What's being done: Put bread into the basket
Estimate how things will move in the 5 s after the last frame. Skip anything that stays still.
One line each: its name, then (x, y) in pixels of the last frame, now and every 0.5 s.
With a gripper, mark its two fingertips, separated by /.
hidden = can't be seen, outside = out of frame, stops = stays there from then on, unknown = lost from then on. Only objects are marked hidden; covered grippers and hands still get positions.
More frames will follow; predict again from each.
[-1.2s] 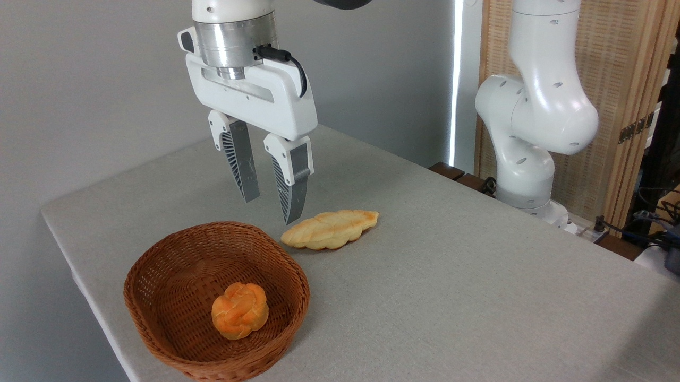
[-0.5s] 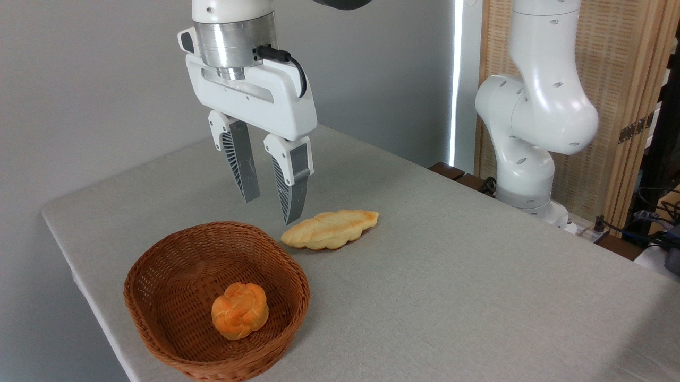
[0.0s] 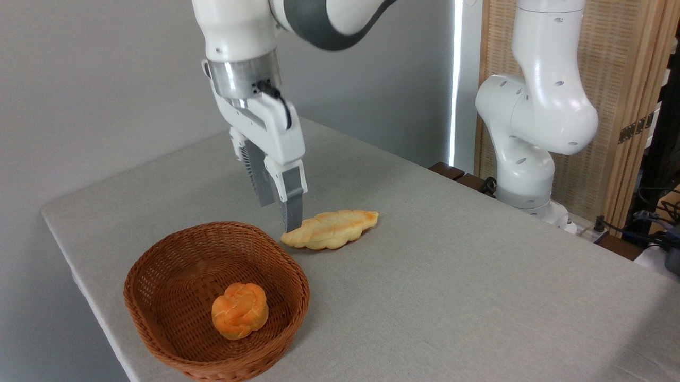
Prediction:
long pale bread loaf: (330, 229) (330, 229) (330, 229) (330, 229) (330, 229) (331, 229) (339, 227) (316, 211) (265, 211) (208, 228) (204, 249)
robot gripper: (293, 229)/(267, 205) (303, 237)/(283, 212) (312, 243)/(296, 218) (320, 247)/(304, 222) (326, 249)/(310, 224) (327, 248)/(314, 226) (334, 241)/(324, 225) (312, 223)/(302, 208) (262, 223)/(249, 206) (207, 241)/(190, 221) (205, 248)/(186, 223)

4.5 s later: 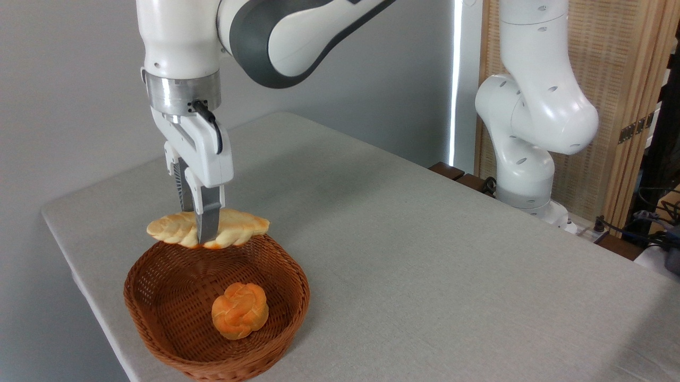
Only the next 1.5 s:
long pale bread loaf: (208, 228) (204, 249) (206, 278) (209, 286)
robot gripper: (207, 241)/(190, 221) (205, 248)/(186, 223) (204, 253)/(184, 224) (235, 233)/(208, 204)

